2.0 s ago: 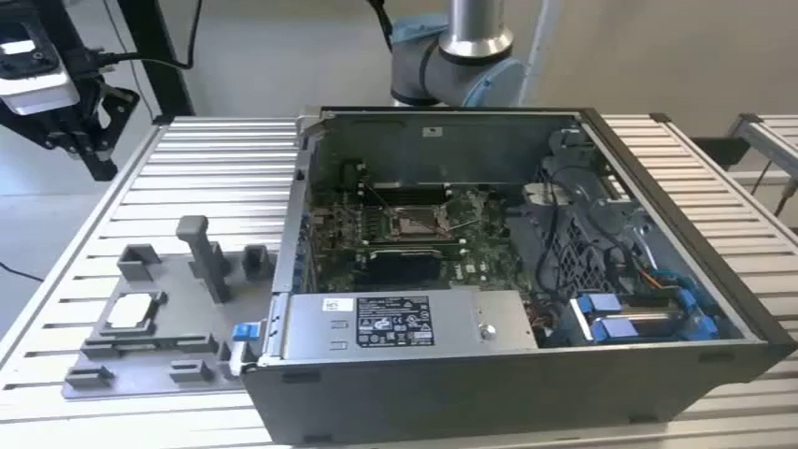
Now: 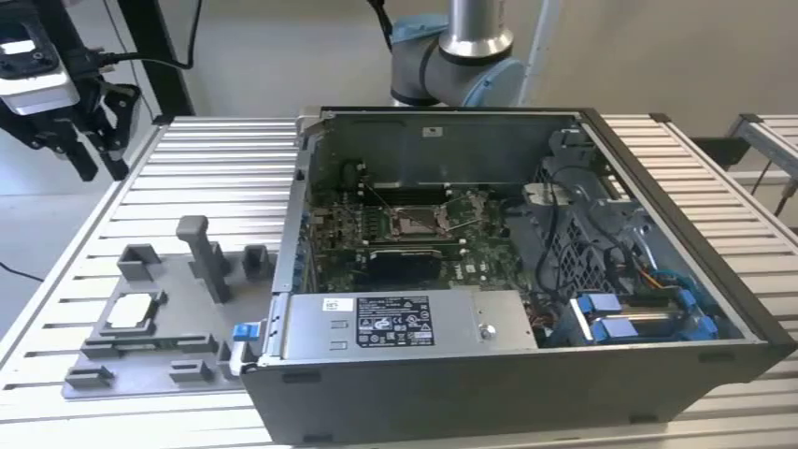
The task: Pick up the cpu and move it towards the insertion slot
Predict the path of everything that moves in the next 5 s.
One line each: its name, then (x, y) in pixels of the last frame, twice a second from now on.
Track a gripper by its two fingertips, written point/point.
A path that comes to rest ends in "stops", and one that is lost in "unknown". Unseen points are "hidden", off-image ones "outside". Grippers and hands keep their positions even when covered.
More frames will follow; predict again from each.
black two-finger gripper: (90, 177)/(118, 176) (79, 176)/(127, 175) (72, 179)/(124, 177) (65, 187)/(119, 185) (60, 203)/(114, 200) (60, 213)/(114, 211) (61, 221)/(115, 219) (62, 223)/(115, 220) (64, 225)/(116, 223) (68, 229)/(119, 227) (71, 234)/(122, 232)

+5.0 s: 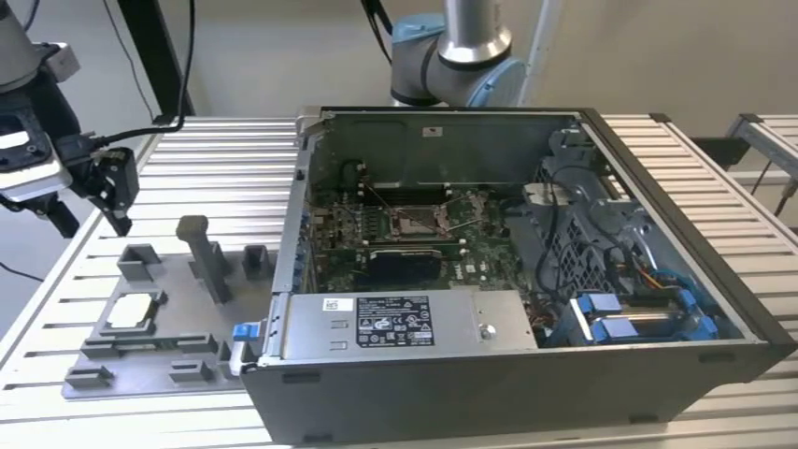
black two-finger gripper: (71, 234)/(122, 232) (75, 240)/(125, 237) (78, 244)/(128, 242) (79, 246)/(129, 244) (80, 247)/(130, 246) (82, 251)/(131, 248) (85, 254)/(134, 251) (87, 257)/(136, 254) stops

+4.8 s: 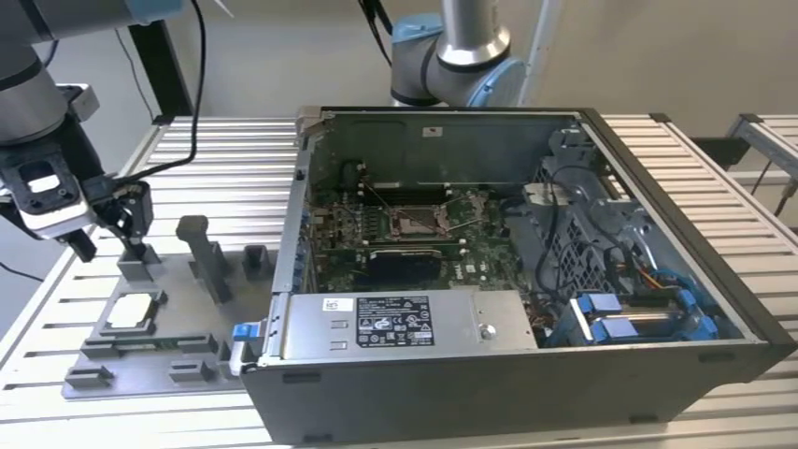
black two-finger gripper: (88, 258)/(136, 256) (91, 262)/(139, 259) (93, 266)/(140, 263) (94, 271)/(140, 268) (94, 276)/(140, 274) (95, 281)/(141, 279) (96, 287)/(141, 284) (97, 292)/(142, 290) (99, 297)/(143, 294) (101, 300)/(145, 298) (103, 304)/(147, 302)

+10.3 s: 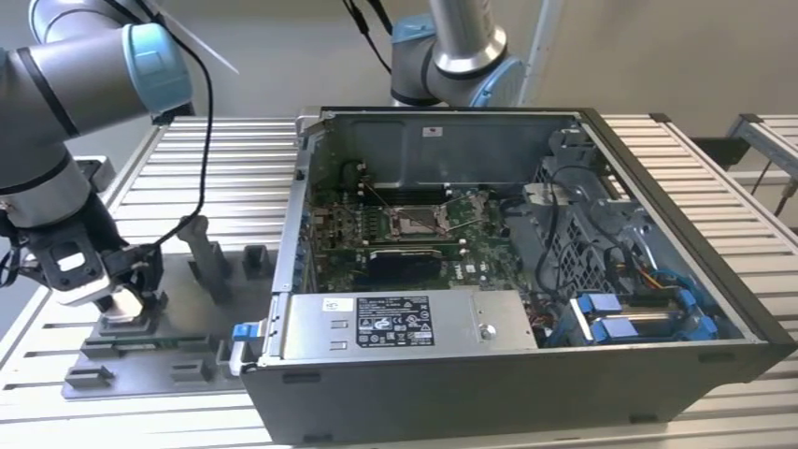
silver square CPU: (126, 303) (122, 298) (118, 294) (115, 289) (111, 284) (107, 279) (103, 275) (99, 271) (94, 264) (89, 258) (84, 252)
black two-finger gripper: (106, 308)/(148, 306) (102, 303)/(145, 301) (98, 299)/(142, 296) (95, 295)/(139, 292) (91, 290)/(135, 288) (87, 286)/(132, 283) (83, 281)/(129, 278) (79, 275)/(126, 273) (73, 268)/(121, 266) (68, 261)/(115, 259) (62, 254)/(110, 252)

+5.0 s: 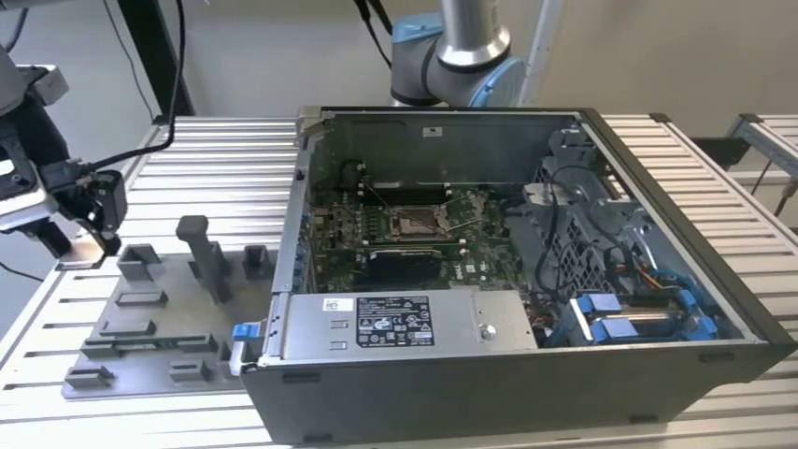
silver square CPU: (84, 252) (72, 238) (61, 224) (50, 211) (42, 201) (36, 195) (36, 195) (38, 194) (40, 193) (55, 193) (78, 192)
black two-finger gripper: (62, 254)/(110, 252) (50, 240)/(101, 238) (39, 227)/(91, 224) (28, 214)/(82, 211) (20, 203)/(74, 201) (14, 197)/(70, 195) (14, 197)/(70, 195) (16, 197)/(71, 195) (19, 196)/(74, 195) (34, 196)/(88, 193) (56, 195)/(111, 192)

